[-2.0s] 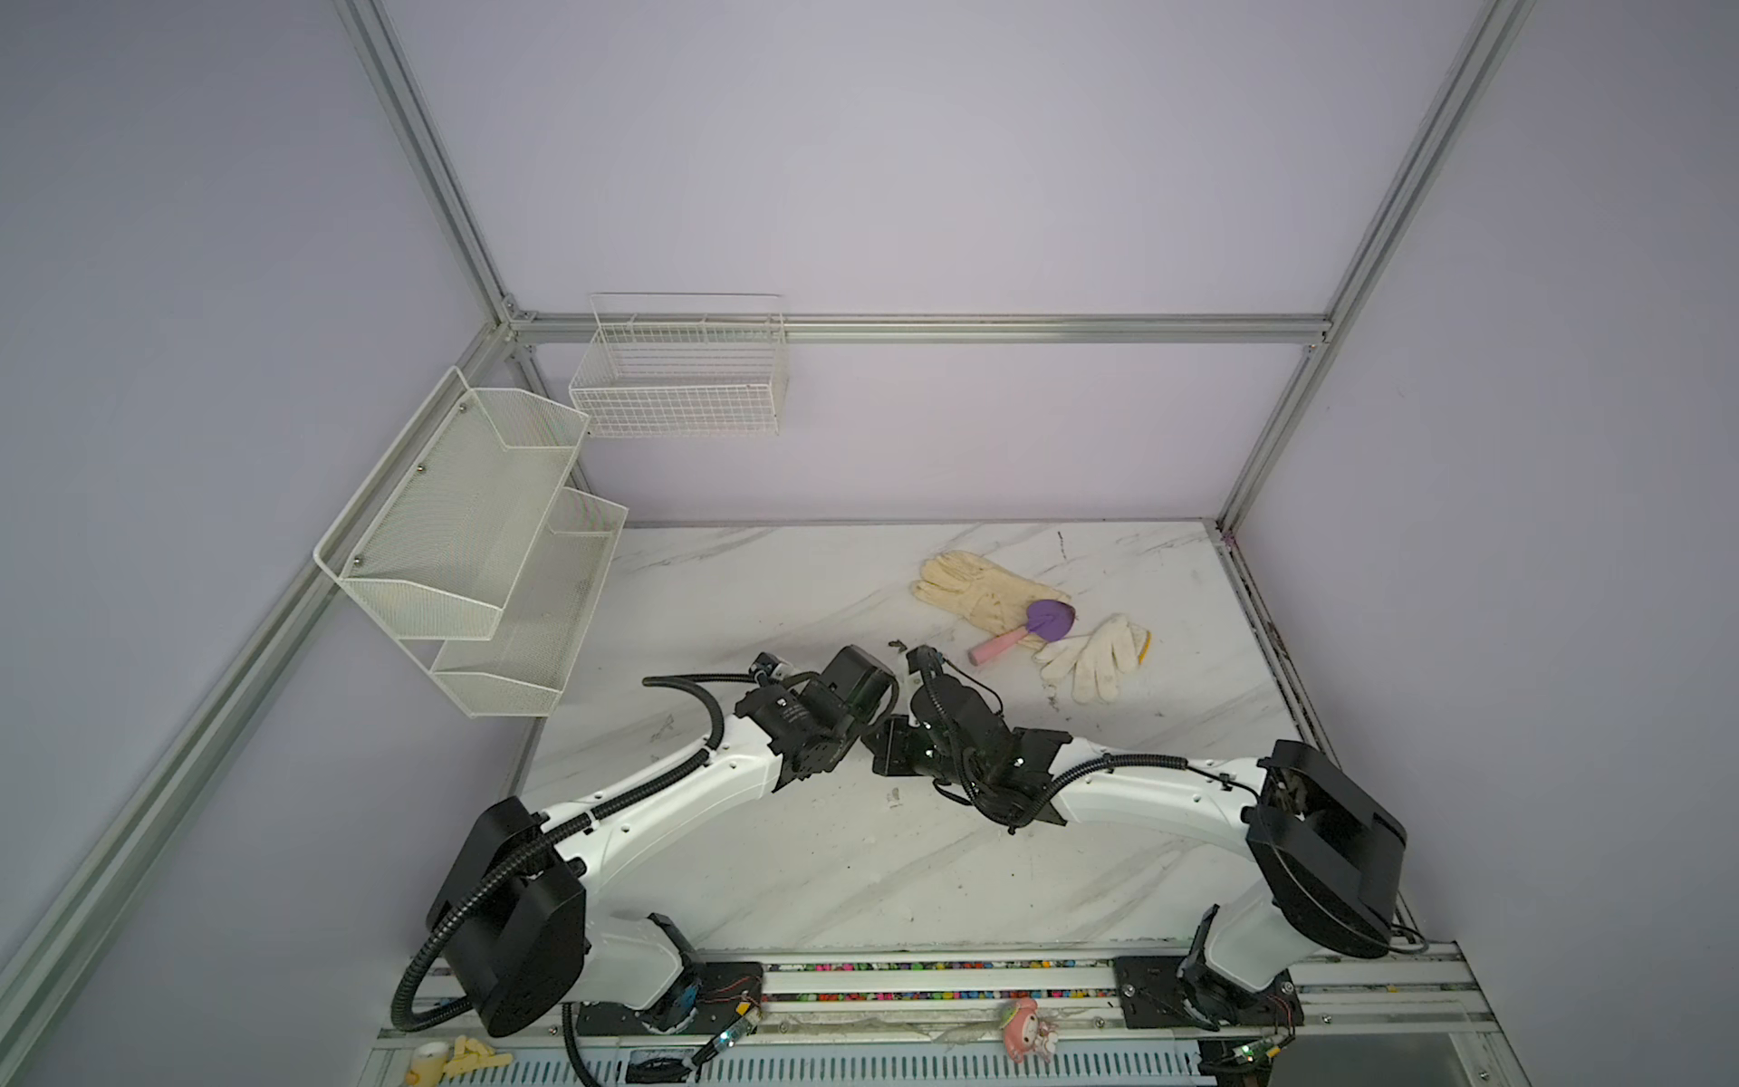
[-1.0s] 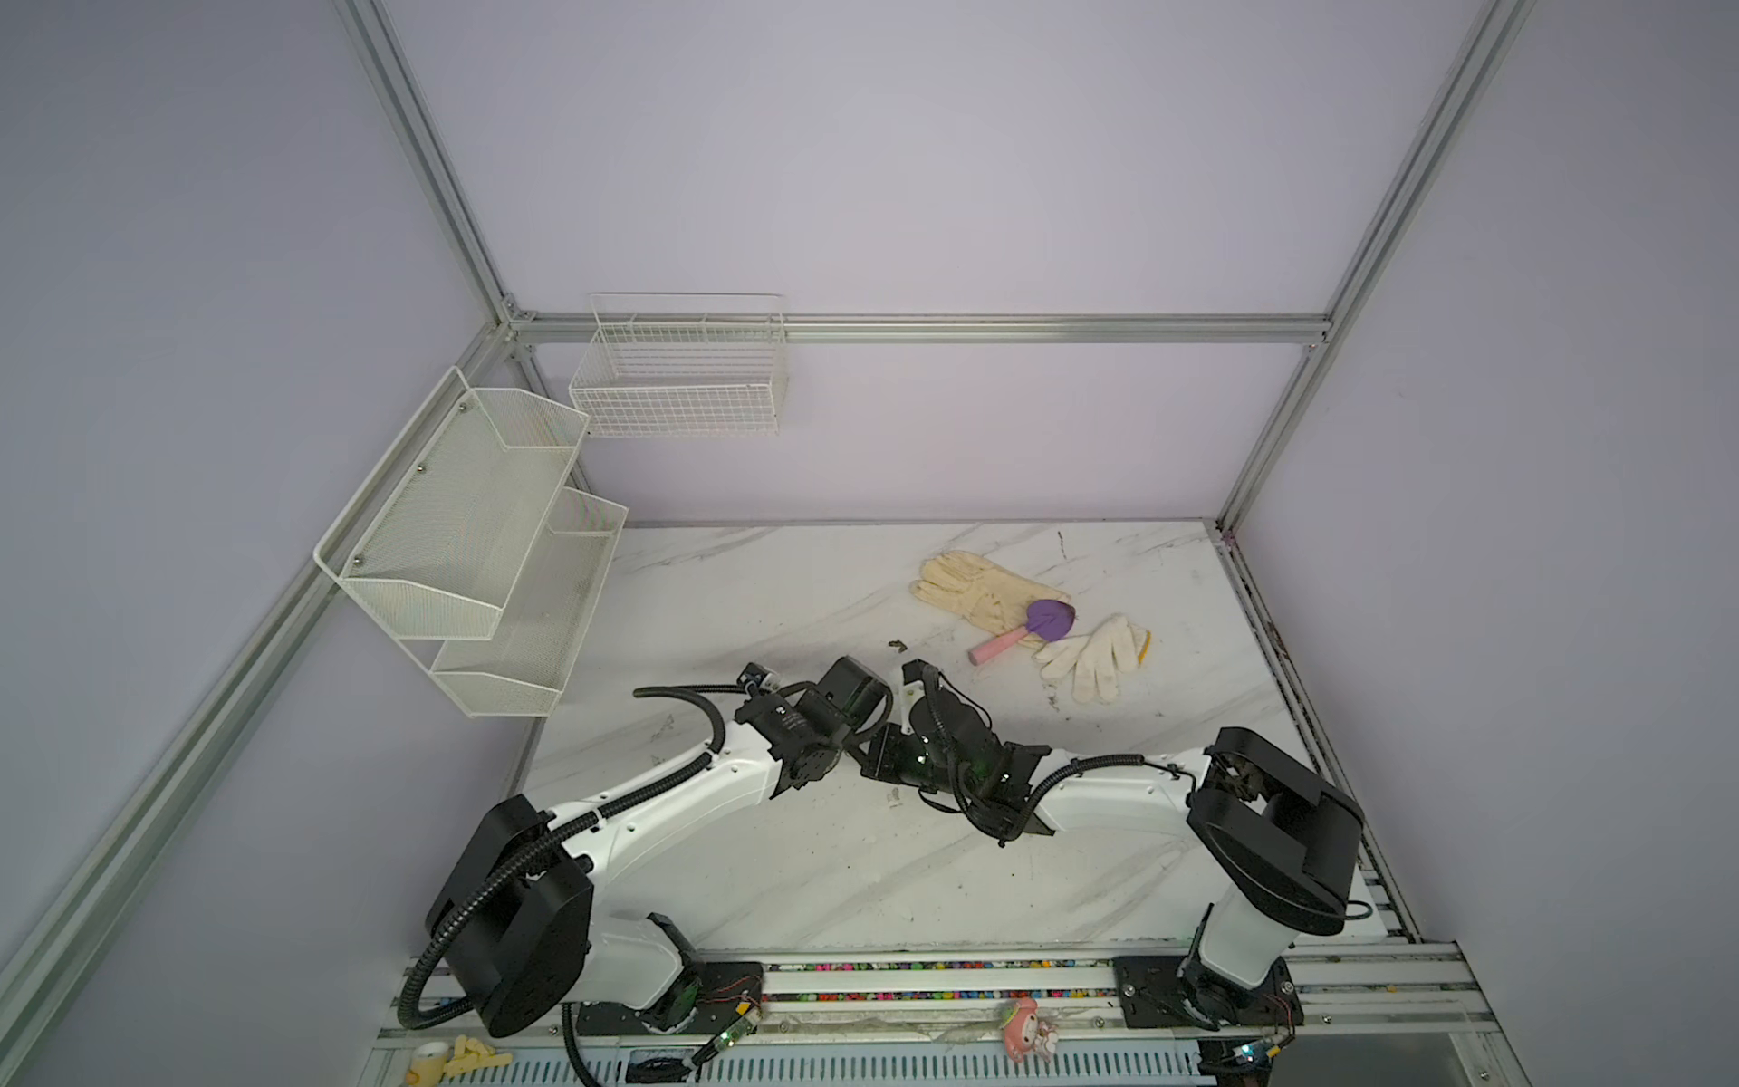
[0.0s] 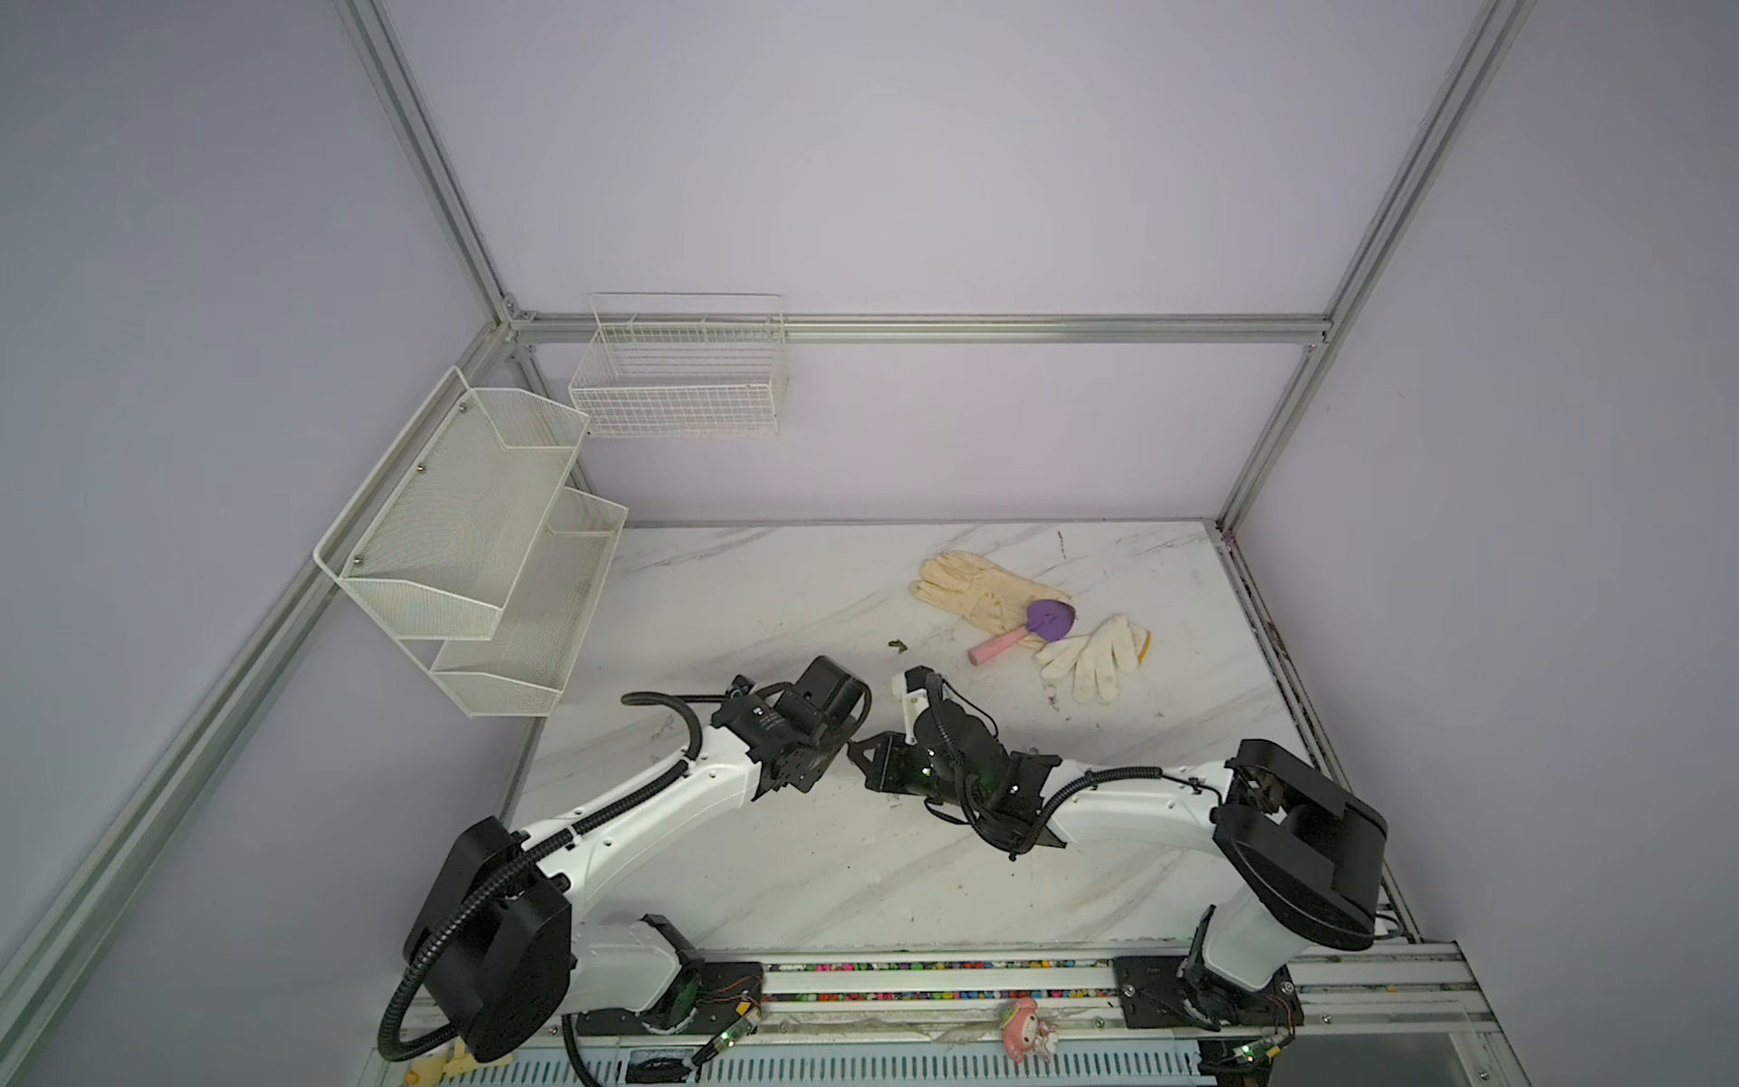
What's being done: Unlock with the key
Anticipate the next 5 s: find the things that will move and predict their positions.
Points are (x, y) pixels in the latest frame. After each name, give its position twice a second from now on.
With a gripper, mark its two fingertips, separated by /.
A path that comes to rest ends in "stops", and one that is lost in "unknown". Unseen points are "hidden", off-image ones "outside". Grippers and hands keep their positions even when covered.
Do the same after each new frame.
robot's left gripper: (817, 744)/(828, 727) (818, 743)/(829, 726) (816, 741)/(828, 724) (816, 740)/(827, 723) (815, 738)/(826, 721) (815, 736)/(826, 719) (818, 732)/(832, 717) (834, 728)/(848, 713) (828, 730)/(844, 716) (801, 736)/(819, 723) (778, 719)/(795, 704)

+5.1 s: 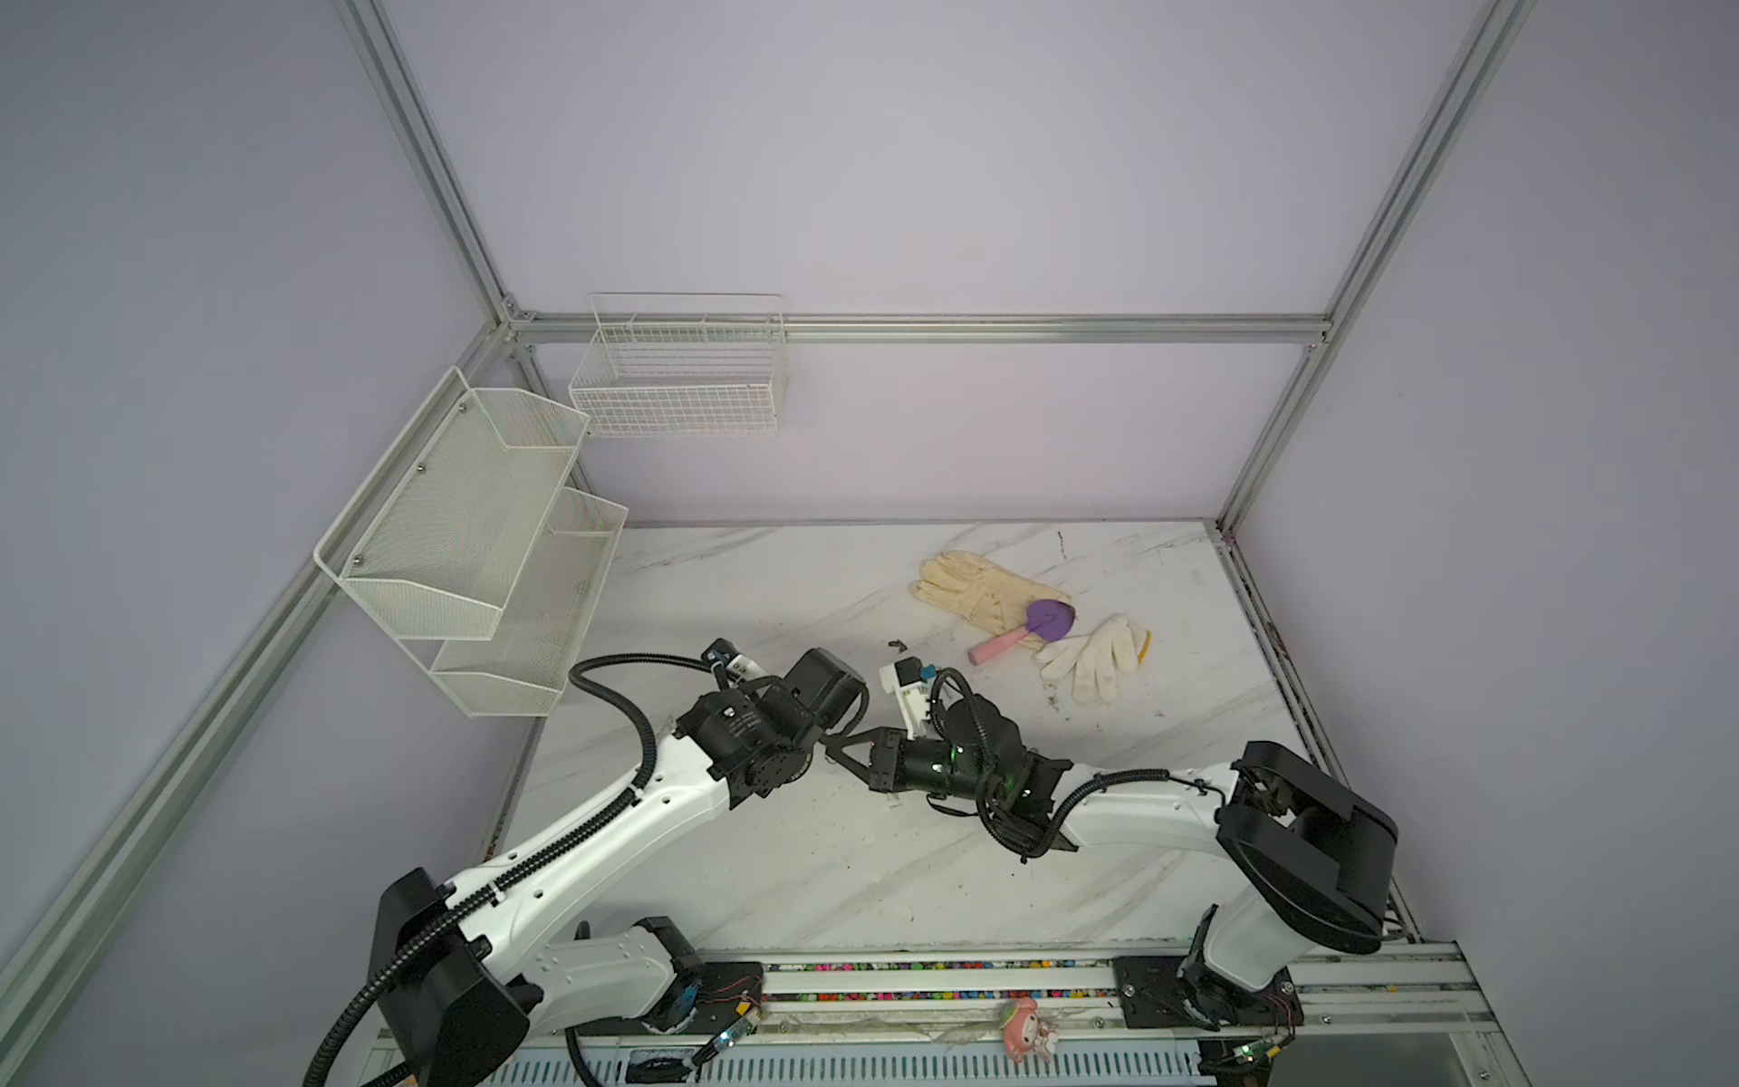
robot's right gripper: (829, 751)/(830, 751) (818, 741)/(820, 741) (822, 750)/(824, 750) (819, 749)/(820, 749) (817, 747)/(818, 747) (814, 742)/(815, 742) (816, 736)/(817, 736) (813, 731)/(814, 731) (817, 715)/(818, 715) (814, 724)/(815, 724) (823, 729)/(824, 730)

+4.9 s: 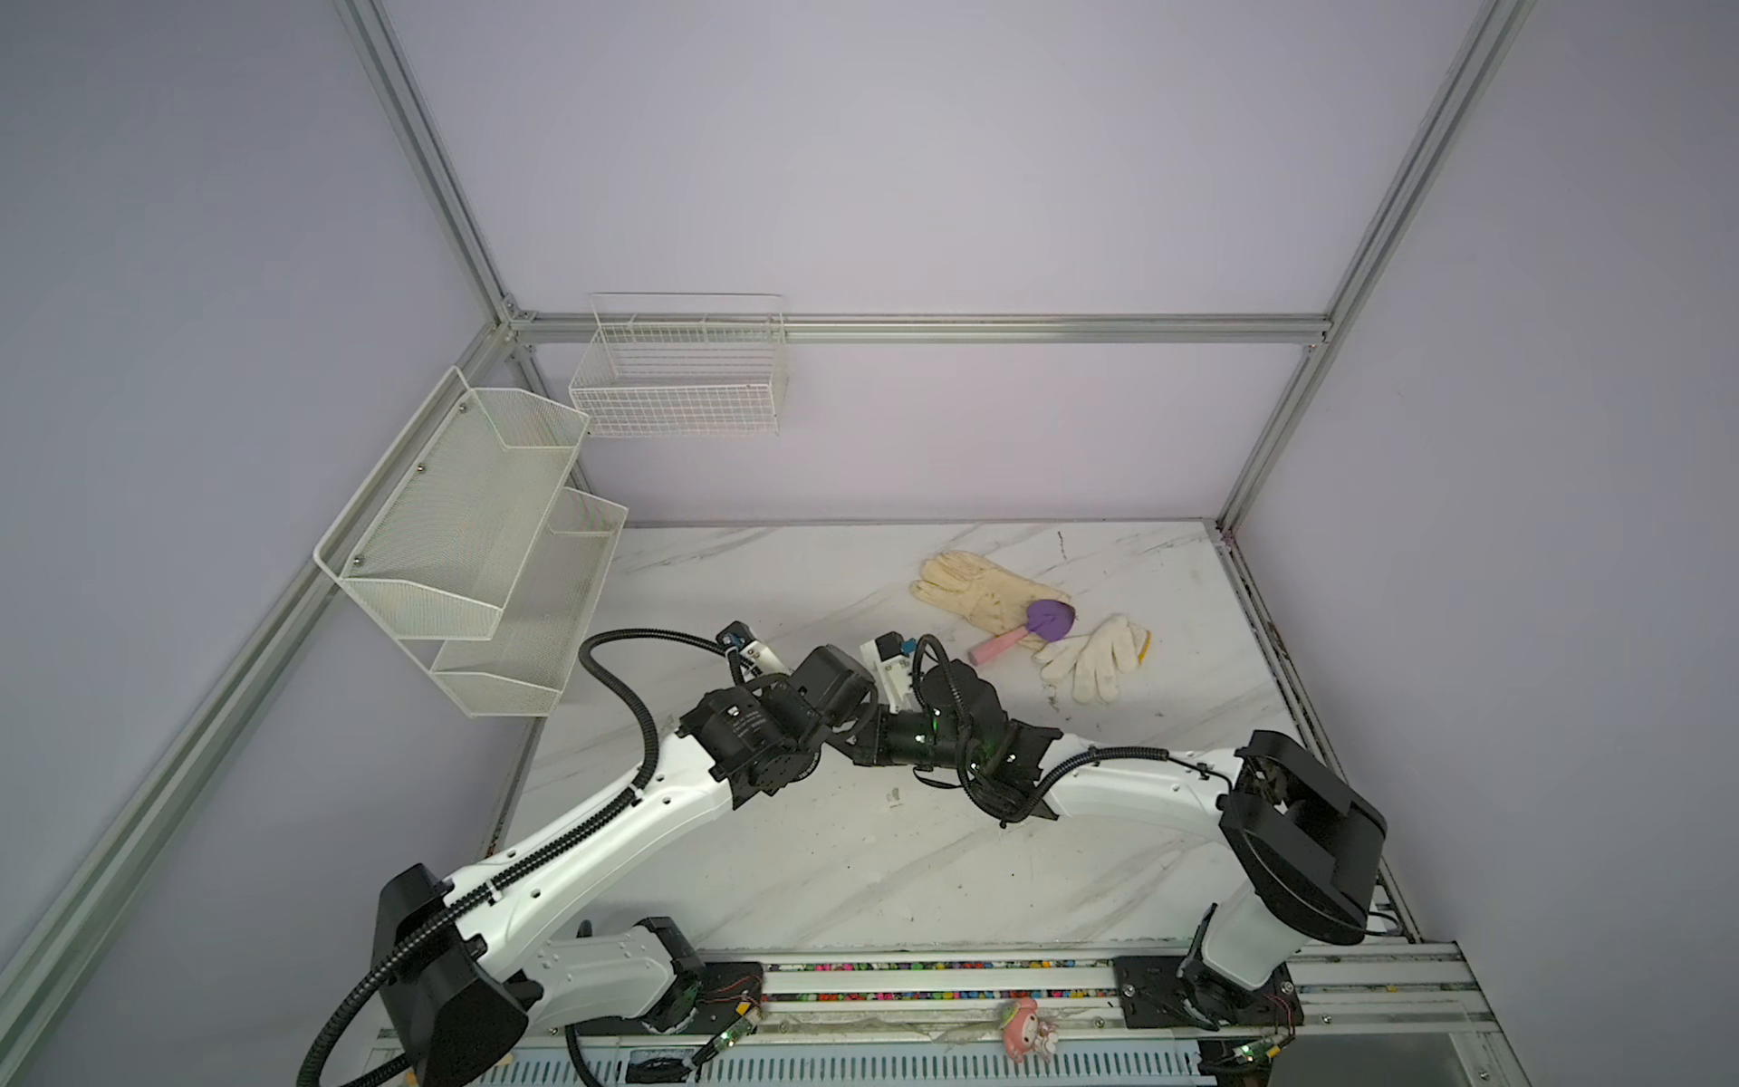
robot's left gripper: (794, 705)/(812, 692) (813, 748)/(831, 738) (822, 770)/(839, 761) (826, 783)/(847, 772) (826, 786)/(852, 771) (825, 781)/(849, 763) stops
robot's right gripper: (817, 724)/(818, 724) (834, 768)/(835, 768) (841, 789)/(842, 789) (846, 798)/(847, 798) (848, 792)/(850, 793) (849, 789)/(850, 789) (848, 788)/(849, 788) (856, 793)/(857, 794) (867, 787)/(868, 788) stops

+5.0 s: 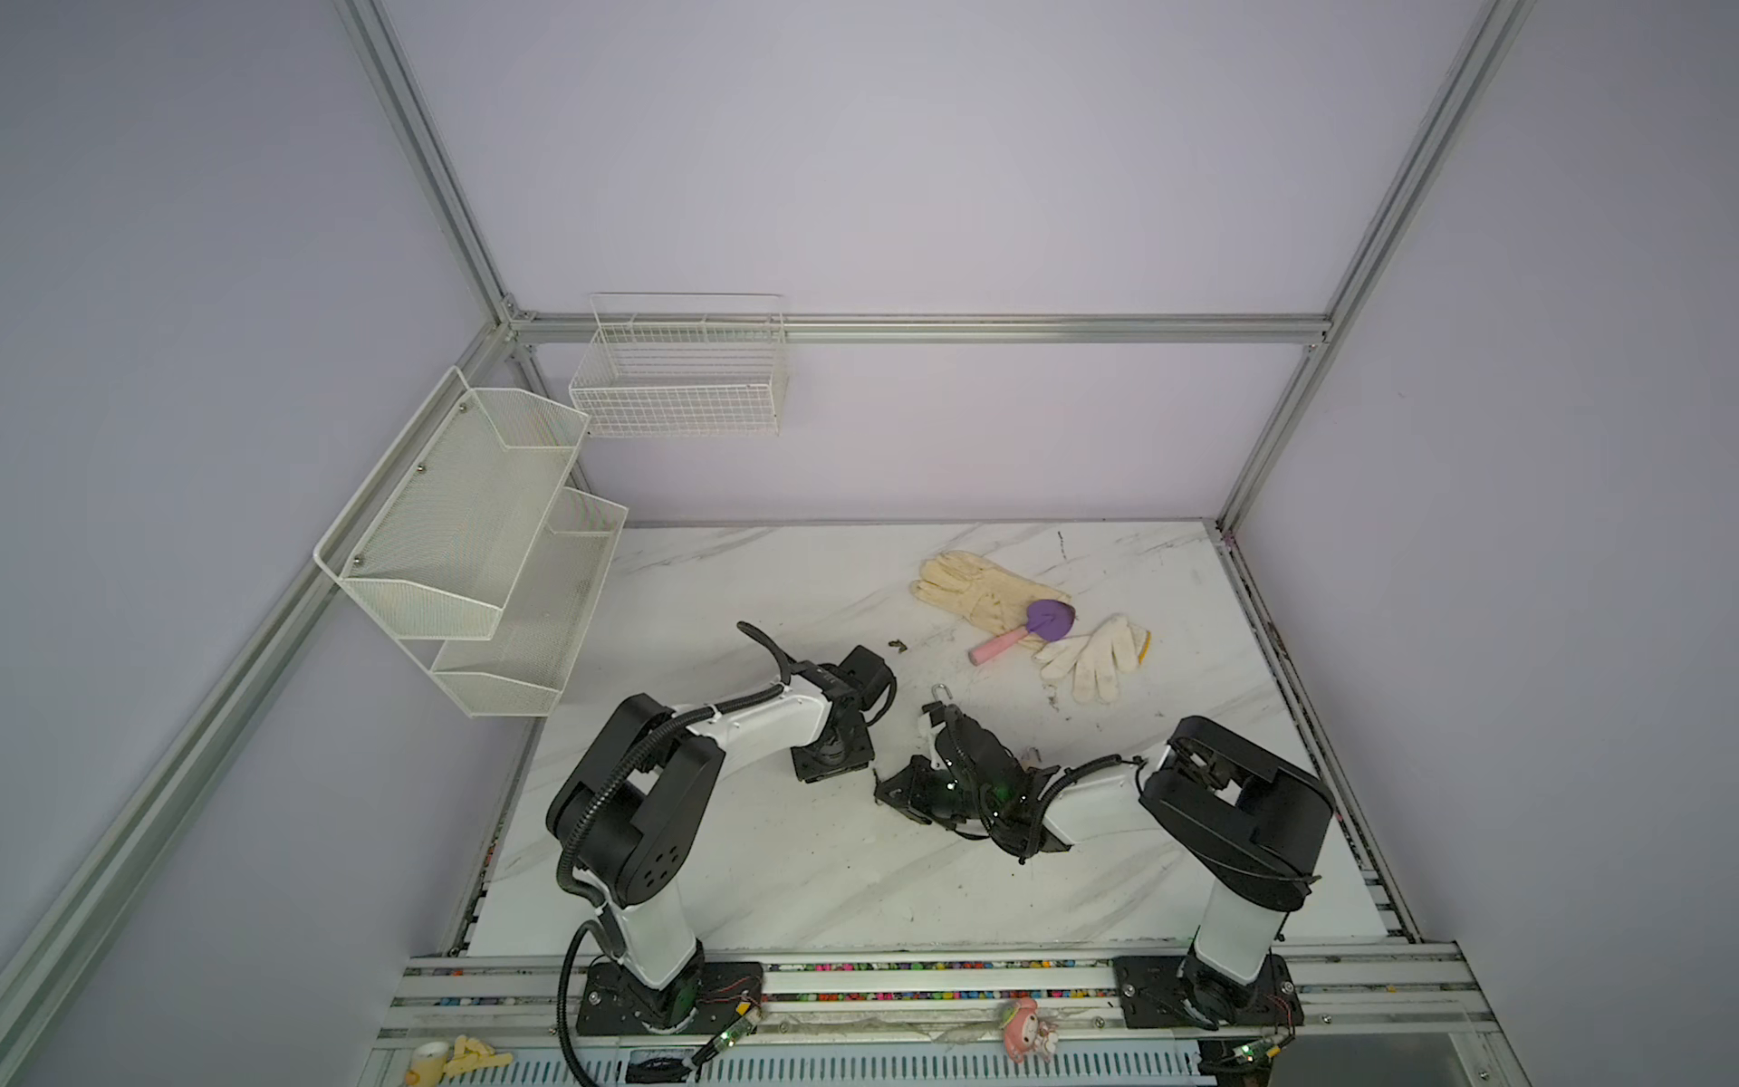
black padlock: (878, 788) (878, 788) (860, 786) (850, 779) (844, 773) (841, 767) (838, 762) (837, 758) hidden hidden hidden
robot's left gripper: (819, 769)/(847, 761) (825, 765)/(844, 761) (831, 756)/(850, 750) (825, 750)/(844, 742) (820, 743)/(839, 735) (820, 740)/(839, 732) (820, 739)/(839, 731) (822, 737)/(841, 729) (839, 739)/(859, 732) (847, 708)/(867, 699) (844, 682)/(863, 674)
robot's right gripper: (879, 792)/(880, 792) (878, 791)/(879, 792) (858, 792)/(859, 793) (847, 776)/(848, 776) (840, 782)/(841, 783) (837, 773)/(838, 774) (835, 768)/(836, 769) (834, 757)/(835, 758) (850, 745)/(851, 746) (855, 720)/(855, 720) (866, 703)/(872, 712)

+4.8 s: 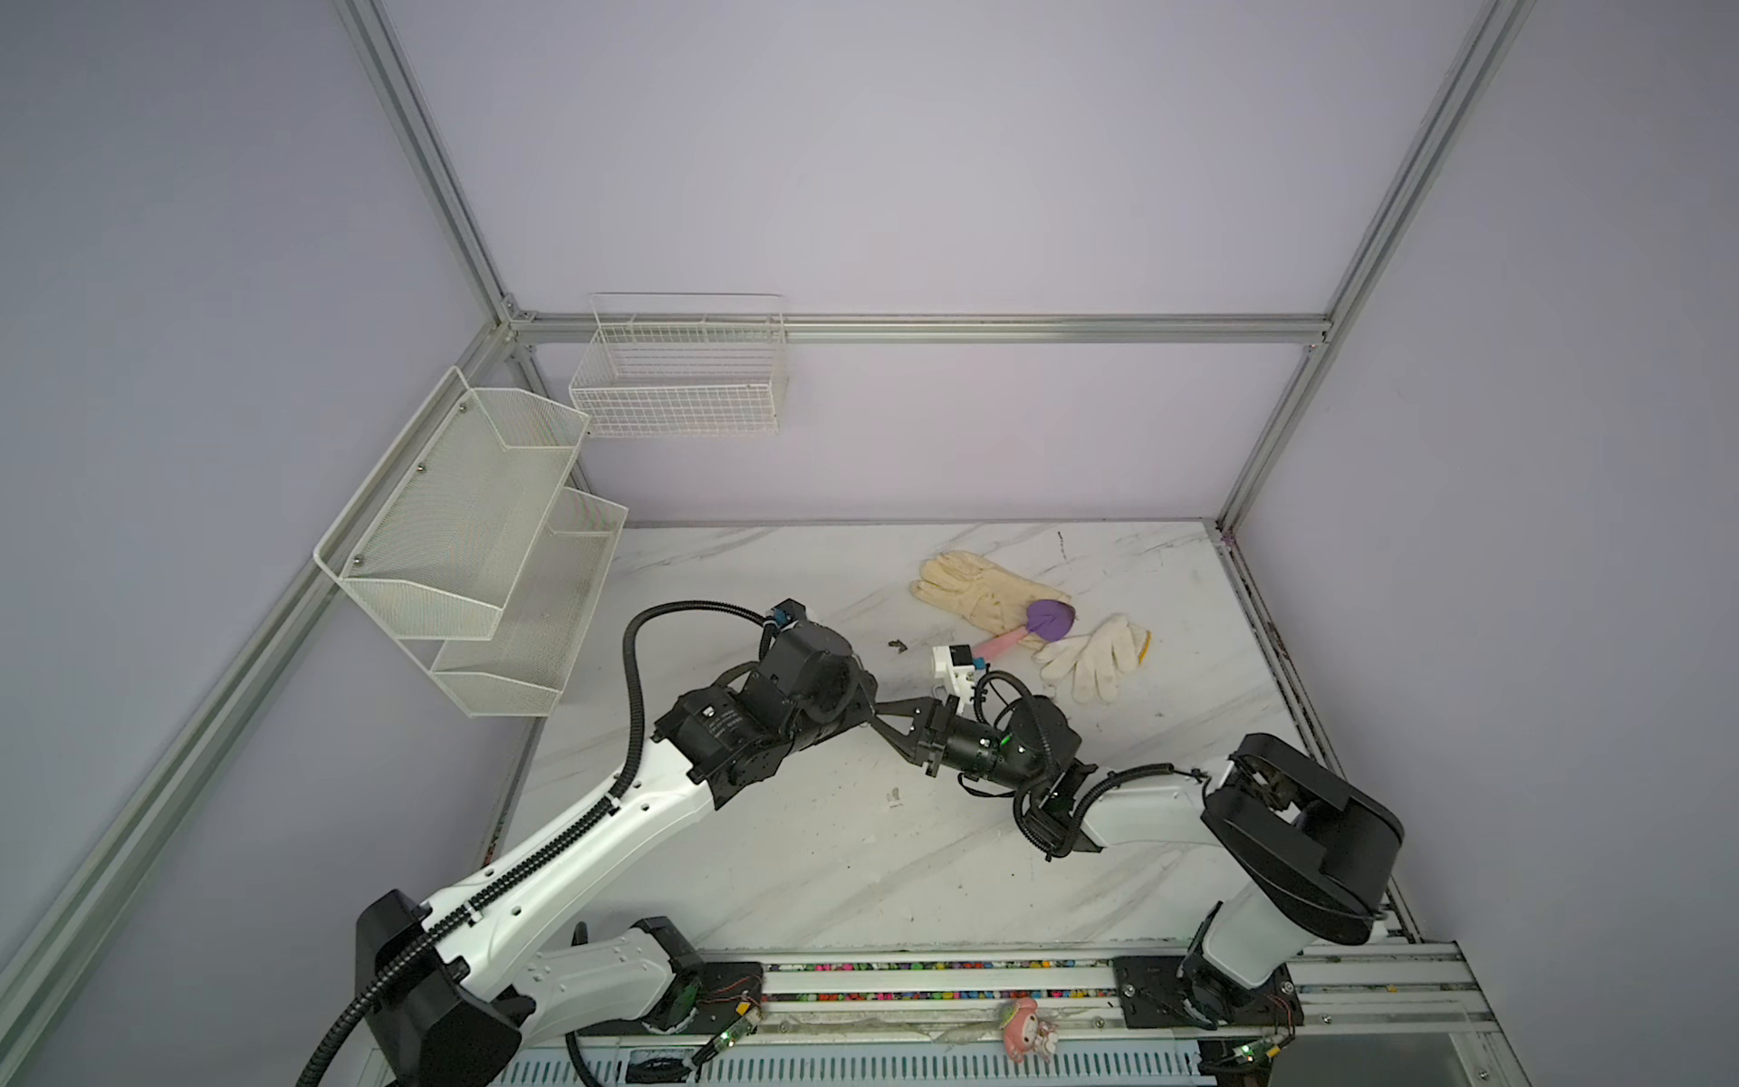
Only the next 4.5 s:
black padlock: hidden hidden (843, 687) (853, 686) (851, 688) (854, 688) hidden hidden hidden (845, 750)
robot's left gripper: (853, 693)/(871, 683) (813, 678)/(834, 676) (832, 687)/(852, 695) (844, 687)/(863, 696) (840, 683)/(859, 692) (840, 682)/(860, 691) (833, 689)/(852, 697) (844, 733)/(863, 735) (797, 737)/(863, 738) (643, 686)/(711, 670)
robot's right gripper: (863, 713)/(862, 714) (885, 664)/(910, 668) (862, 661)/(906, 649) (843, 655)/(889, 635) (843, 662)/(889, 641) (860, 643)/(906, 623) (887, 641)/(938, 623) (1038, 625)/(1102, 638) (1101, 610)/(1164, 634) (1112, 642)/(1175, 654)

